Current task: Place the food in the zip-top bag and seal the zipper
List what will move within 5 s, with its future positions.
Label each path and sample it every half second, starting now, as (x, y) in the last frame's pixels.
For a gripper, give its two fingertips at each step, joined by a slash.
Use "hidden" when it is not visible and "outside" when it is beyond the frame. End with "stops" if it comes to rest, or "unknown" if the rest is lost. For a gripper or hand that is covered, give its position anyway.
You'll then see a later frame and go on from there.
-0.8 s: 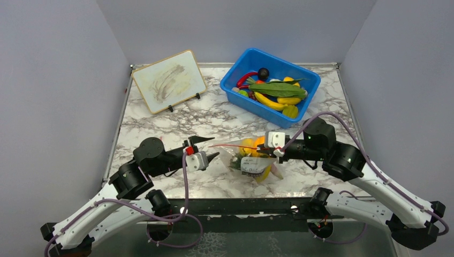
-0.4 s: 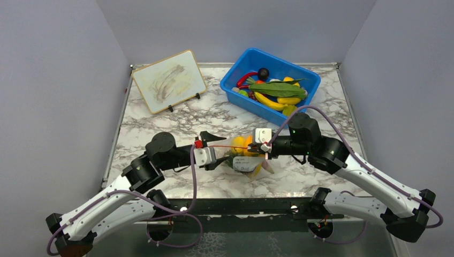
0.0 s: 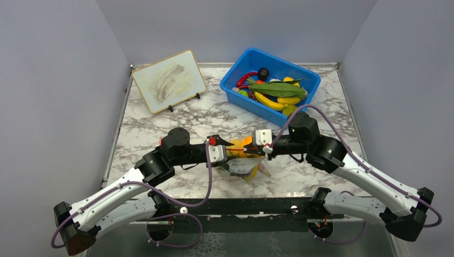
clear zip-top bag of toy food with red zipper: (243, 158) (238, 159) (237, 160) (237, 158) (226, 162) (216, 164) (213, 159) (219, 152) (225, 146) stops
robot's left gripper: (235, 146)/(236, 156) (235, 151)/(235, 151) (232, 152)/(232, 152) (225, 150)/(225, 150) (222, 148)/(222, 148) (198, 136)/(204, 148) (195, 125)/(207, 142) (199, 123)/(216, 143) (193, 124)/(214, 137) (194, 125)/(216, 133) (187, 118)/(210, 125)
robot's right gripper: (243, 150)/(243, 148) (241, 151)/(241, 149) (247, 151)/(247, 148) (262, 150)/(262, 148) (259, 155)/(259, 152) (243, 169)/(243, 168) (244, 148)/(245, 147) (250, 140)/(253, 138) (250, 133)/(269, 123) (263, 125)/(284, 119) (272, 123)/(292, 119)

